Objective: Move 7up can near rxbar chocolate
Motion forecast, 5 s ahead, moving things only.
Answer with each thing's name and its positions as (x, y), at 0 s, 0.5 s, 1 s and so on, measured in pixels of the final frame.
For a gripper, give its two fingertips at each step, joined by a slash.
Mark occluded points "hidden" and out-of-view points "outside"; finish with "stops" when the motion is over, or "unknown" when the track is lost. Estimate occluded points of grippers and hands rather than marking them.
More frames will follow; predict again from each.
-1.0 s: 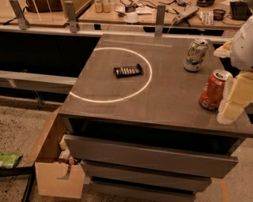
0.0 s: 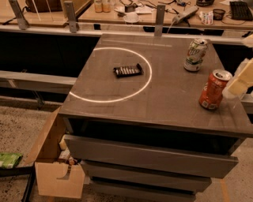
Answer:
green and white 7up can: (196, 55) (196, 55) (196, 55) (196, 55) (196, 55) (196, 55) (195, 55) (193, 55) (187, 55) (179, 47) (171, 46)
robot gripper: (226, 94)/(244, 41) (227, 68)/(248, 38) (226, 51)/(240, 38) (219, 48)/(231, 39) (204, 56)/(218, 41) (189, 56)/(204, 42) (180, 56)/(195, 43) (177, 56)/(190, 44) (178, 54)/(186, 47) (172, 46)/(179, 39) (164, 45)/(170, 36)

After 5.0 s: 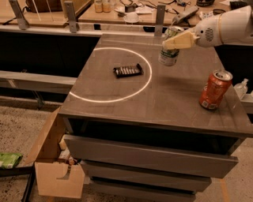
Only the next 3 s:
green and white 7up can: (171, 46) (161, 59) (154, 63) (150, 64) stops
robot gripper: (164, 45)/(170, 36) (153, 59)/(160, 49) (147, 64)/(154, 54) (142, 65)/(150, 55) (142, 67)/(150, 54) (143, 69)/(153, 51) (145, 71)/(156, 49)

